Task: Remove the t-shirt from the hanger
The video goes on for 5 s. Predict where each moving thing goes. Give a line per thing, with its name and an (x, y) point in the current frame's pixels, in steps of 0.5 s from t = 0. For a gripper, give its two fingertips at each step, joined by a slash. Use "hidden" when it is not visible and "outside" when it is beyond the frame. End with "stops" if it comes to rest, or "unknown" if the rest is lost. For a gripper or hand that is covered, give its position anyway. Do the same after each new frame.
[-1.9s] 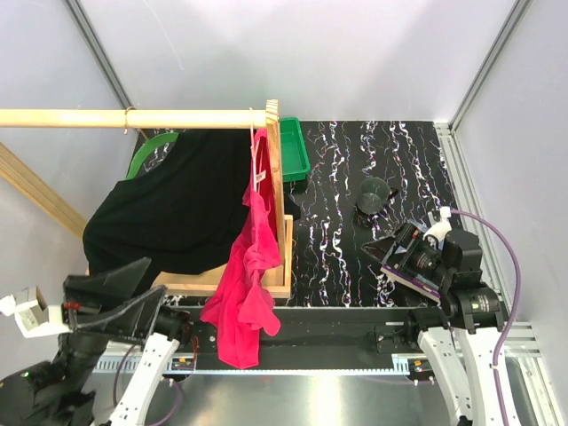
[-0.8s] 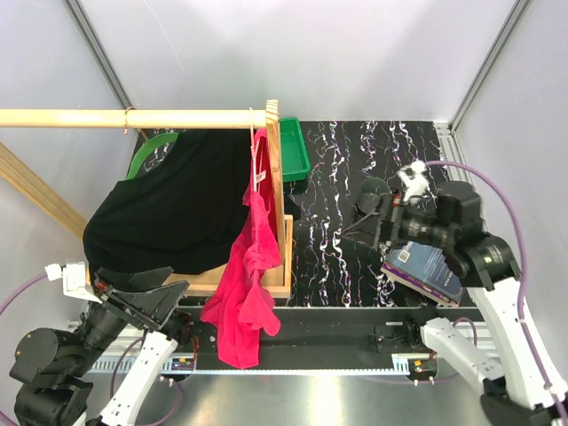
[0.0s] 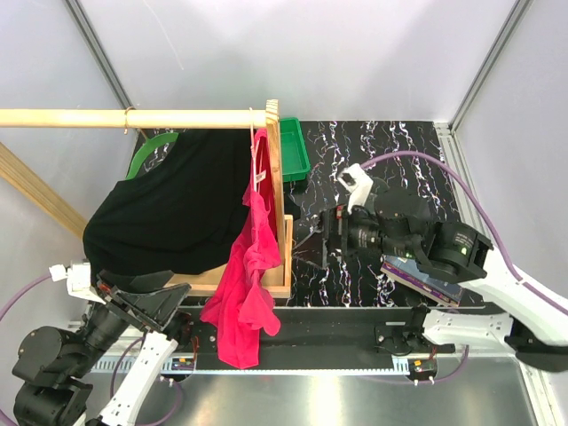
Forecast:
red t-shirt: (247, 271) (247, 271) (246, 271) (249, 267) (256, 266) (266, 265) (272, 269) (273, 280) (267, 283) (265, 288) (263, 291)
pink wire hanger: (258, 182) (258, 182) (258, 181) (254, 180) (256, 174) (265, 170) (268, 186) (264, 216) (253, 223) (242, 227) (236, 235)
robot's left gripper: (172, 273)/(188, 284) (172, 274)/(188, 286) (165, 277)/(181, 291) (167, 276)/(182, 290) (167, 276)/(182, 290) (170, 275)/(186, 287) (176, 273)/(192, 283) (185, 256)/(200, 266) (205, 214)/(218, 225) (218, 200)/(227, 209) (237, 198)/(243, 202)
robot's right gripper: (292, 250)/(316, 241) (263, 242)/(290, 228) (241, 229)/(260, 221) (253, 218)/(257, 217) (257, 209)/(259, 209) (271, 207)/(273, 206) (282, 209)/(283, 208) (292, 243)/(293, 241) (276, 241)/(277, 240) (260, 250)/(261, 249) (253, 256)/(254, 255)

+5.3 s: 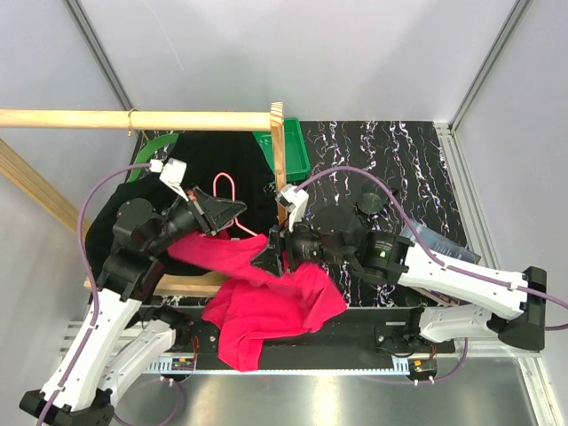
red t-shirt: (261, 291) (262, 288) (262, 284) (269, 276) (274, 272) (266, 285) (254, 299) (254, 300) stops
pink wire hanger: (233, 240) (236, 238) (233, 233) (228, 228) (224, 223) (232, 226) (245, 229) (246, 235) (244, 255) (242, 284) (244, 281)
robot's left gripper: (244, 203)/(244, 203) (240, 198)/(240, 198) (238, 196)/(238, 196) (212, 190)/(212, 190) (191, 188)/(191, 188) (205, 187)/(205, 187) (219, 188)/(219, 188) (222, 181)/(222, 181) (231, 204)/(231, 204) (240, 239)/(240, 239) (250, 230)/(250, 230)
robot's right gripper: (251, 262)/(264, 250) (305, 273)/(325, 255) (332, 271)/(335, 268) (366, 246)/(366, 246) (403, 245)/(403, 245) (346, 247)/(346, 247) (294, 263)/(294, 263) (281, 276)/(281, 276) (290, 275)/(315, 269) (300, 272)/(316, 263) (260, 297)/(267, 289)

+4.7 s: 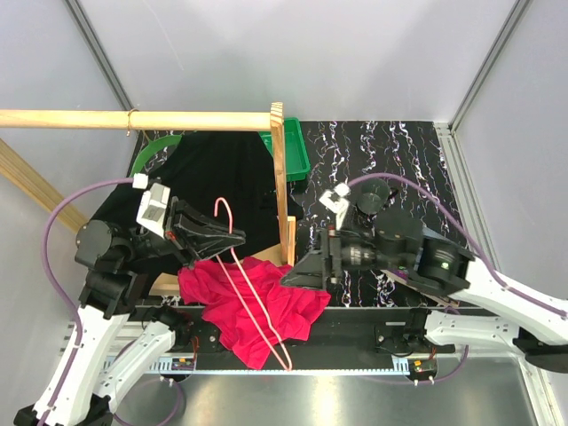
pink wire hanger: (244, 284) (245, 279) (247, 279) (246, 276) (248, 250) (254, 198) (257, 185) (258, 184) (264, 182) (262, 184) (258, 190)
robot's left gripper: (244, 236)/(244, 236) (250, 230)/(250, 230) (250, 230)/(250, 230) (250, 220)/(250, 232) (207, 219)/(218, 252) (190, 241)/(205, 263) (187, 248)/(203, 266) (184, 252)/(200, 270) (181, 256)/(197, 274) (185, 264)/(203, 275) (190, 270)/(208, 277)
robot's right gripper: (280, 280)/(290, 272) (260, 296)/(265, 290) (257, 302)/(259, 298) (253, 303)/(253, 303) (253, 286)/(253, 286) (249, 230)/(249, 230) (239, 216)/(239, 216) (240, 218)/(240, 218) (255, 243)/(280, 243) (284, 284)/(310, 275) (277, 291)/(305, 283)

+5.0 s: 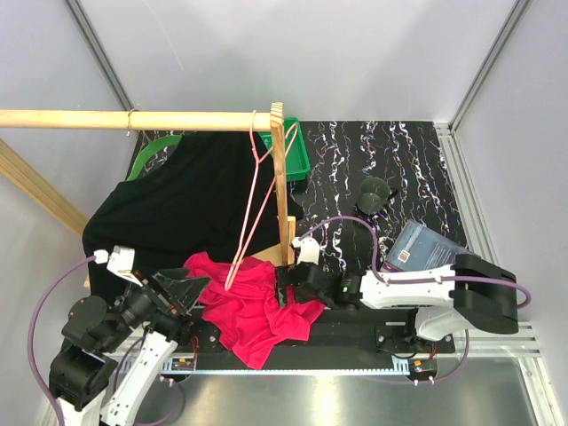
red t-shirt: (257, 304) (256, 304) (296, 272) (326, 248) (328, 252) (329, 254) (329, 255) (326, 247) (324, 202) (301, 128) (283, 146)
robot's right gripper: (276, 292)/(303, 284) (295, 294)/(297, 294) (334, 249)/(337, 249) (349, 207)/(352, 208) (341, 217)/(344, 217) (318, 243)/(349, 246) (315, 256)/(343, 260) (328, 256)/(331, 257) (333, 203)/(337, 203) (303, 120)/(306, 121) (274, 141)/(288, 144)

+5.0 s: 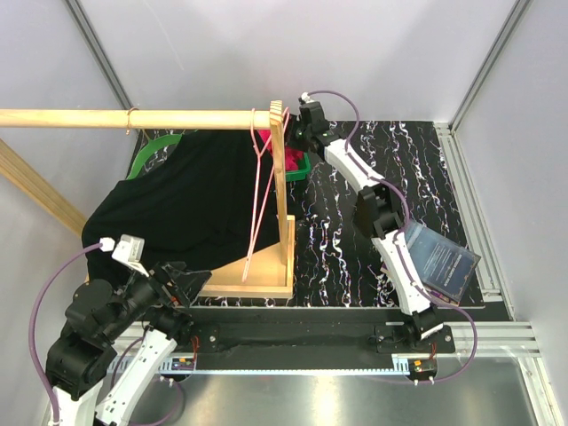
black t-shirt: (186, 212) (186, 212) (186, 212) (186, 212) (186, 212) (189, 214) (202, 209) (208, 207) (216, 217) stops
green hanger: (160, 161) (160, 161) (160, 161) (160, 161) (160, 161) (161, 159) (169, 152) (175, 150) (203, 158) (218, 162) (216, 159)
robot's left gripper: (186, 263)/(210, 271) (185, 263)/(207, 271) (177, 269)/(199, 276) (134, 228)/(169, 230) (81, 205)/(129, 197) (102, 197)/(148, 198) (138, 211)/(166, 212) (160, 216)/(174, 217) (160, 207)/(173, 207) (165, 196)/(178, 197) (168, 211)/(196, 220)
robot's right gripper: (274, 141)/(288, 144) (289, 147)/(310, 153) (293, 247)/(315, 250) (298, 264)/(319, 264) (306, 266)/(326, 265) (312, 273)/(333, 271) stops

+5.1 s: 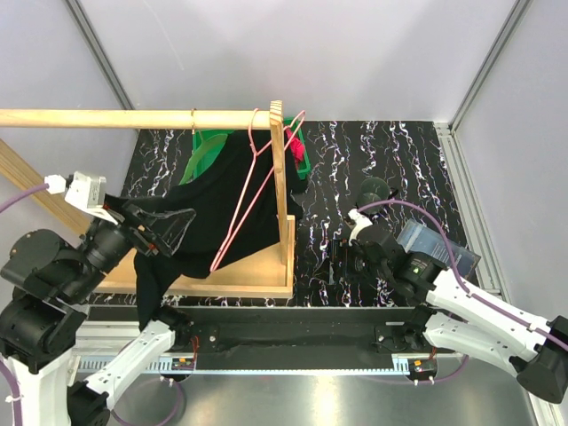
pink wire hanger: (256, 185) (264, 185) (264, 185) (261, 184) (261, 183) (259, 182) (263, 182) (260, 182) (261, 182) (264, 182) (262, 195)
black t-shirt: (218, 217) (221, 217) (225, 213) (224, 204) (230, 207) (241, 229) (249, 236) (252, 238) (254, 238) (254, 238) (254, 245)
green hanger: (214, 158) (215, 157) (210, 151) (202, 139) (213, 141) (235, 175) (259, 190) (267, 196) (269, 197) (270, 197) (271, 204)
robot's left gripper: (165, 198)/(193, 209) (182, 188)/(207, 198) (199, 189)/(201, 190) (186, 175)/(188, 175) (203, 169)/(205, 169) (225, 203)/(226, 203) (255, 216)/(256, 216) (264, 218)/(265, 218) (266, 219)/(267, 219) (267, 220)/(268, 220) (252, 222)/(265, 226)
robot's right gripper: (315, 274)/(336, 273) (315, 273)/(336, 272) (315, 272)/(336, 272) (315, 272)/(336, 272) (314, 264)/(335, 264) (313, 234)/(335, 237) (310, 203)/(327, 207) (299, 187)/(309, 187) (282, 166)/(292, 164) (264, 179)/(269, 177) (280, 175)/(280, 175)

